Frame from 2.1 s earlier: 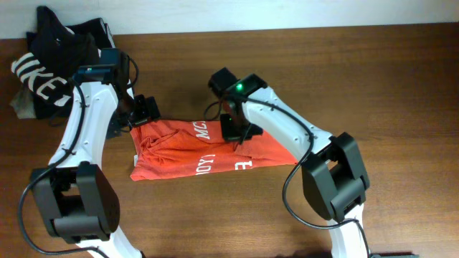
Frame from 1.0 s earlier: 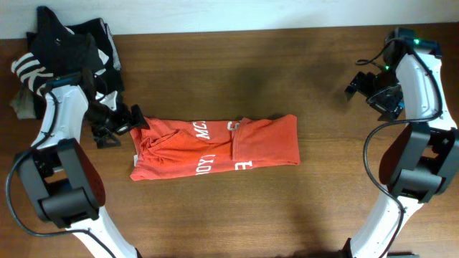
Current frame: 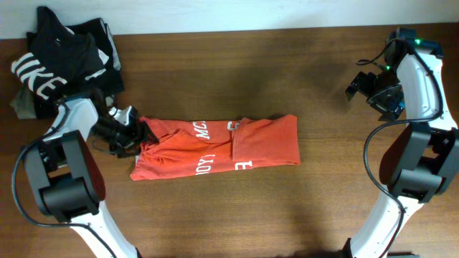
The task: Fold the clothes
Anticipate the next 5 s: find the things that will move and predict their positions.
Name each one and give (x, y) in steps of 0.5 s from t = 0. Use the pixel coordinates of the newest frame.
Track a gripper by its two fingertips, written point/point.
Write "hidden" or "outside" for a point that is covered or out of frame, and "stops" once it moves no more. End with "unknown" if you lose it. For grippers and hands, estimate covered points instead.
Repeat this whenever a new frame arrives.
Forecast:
red T-shirt with white lettering: (214, 146) (225, 146) (227, 145) (194, 145) (213, 142) (225, 142) (233, 144) (236, 142) stops
robot's left gripper: (141, 151)/(158, 141) (160, 147)/(160, 147) (172, 146)/(172, 145) (126, 151)/(127, 151) (178, 120)/(179, 120) (241, 134)/(242, 135) (254, 140)/(259, 141) (238, 127)/(254, 130) (244, 135)/(263, 139) (260, 121)/(267, 122) (268, 121)/(290, 127)

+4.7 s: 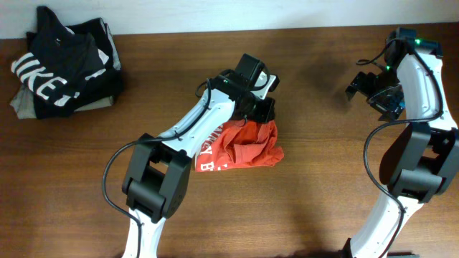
red T-shirt with white lettering: (237, 142) (237, 142) (237, 142) (237, 142) (238, 142) (238, 146) (239, 149) (247, 148) (251, 146) (250, 144) (249, 143)
robot's left gripper: (269, 115)/(273, 116) (275, 104)/(303, 116) (224, 137)/(257, 151) (237, 148)/(256, 154) (257, 147)/(257, 147) (282, 170)/(291, 176) (250, 134)/(268, 141) (276, 140)/(276, 140) (277, 128)/(295, 136) (254, 92)/(285, 100) (163, 83)/(199, 79)

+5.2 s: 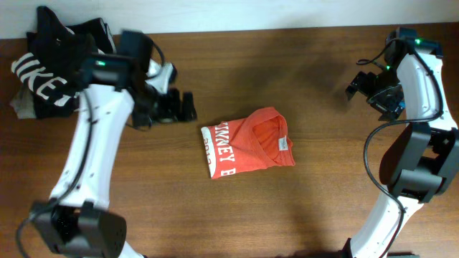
red T-shirt with white lettering: (249, 143) (249, 143) (249, 143) (252, 142) (234, 133) (200, 115) (150, 84) (100, 54) (65, 47) (56, 65) (53, 69)
robot's left gripper: (159, 117)/(195, 114) (191, 153)/(215, 144) (201, 155)/(225, 144) (216, 146)/(228, 140) (214, 138)/(215, 137) (177, 116)/(177, 116) (147, 78)/(148, 77) (77, 11)/(78, 11) (26, 50)/(28, 49) (25, 48)/(26, 48) (80, 50)/(80, 50)

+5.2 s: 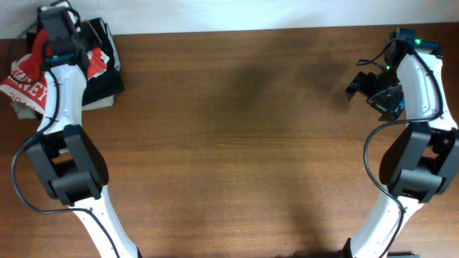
robot's left gripper: (80, 29)/(80, 29) (31, 48)/(36, 44) (57, 40)/(61, 38) (37, 60)/(53, 51) (27, 78)/(40, 68) (14, 42)/(39, 24) (47, 81)/(80, 55) stops
robot's right gripper: (350, 99)/(378, 118) (350, 99)/(378, 118) (350, 99)/(378, 118) (350, 99)/(378, 118) (350, 99)/(378, 118) (350, 99)/(378, 118) (341, 92)/(366, 113) (340, 90)/(380, 105) (335, 101)/(375, 113) (319, 143)/(355, 142) (308, 161)/(340, 154)

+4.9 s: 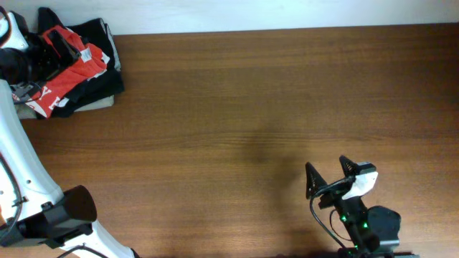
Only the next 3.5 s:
robot's left gripper: (48, 81)/(80, 55) (48, 81)/(80, 55) (48, 81)/(80, 55) (50, 99)/(85, 73) (108, 194)/(146, 181) (118, 159)/(155, 158) (115, 166)/(152, 162) (112, 167)/(151, 164)
robot's right gripper: (309, 163)/(340, 156) (315, 158)/(350, 154) stops

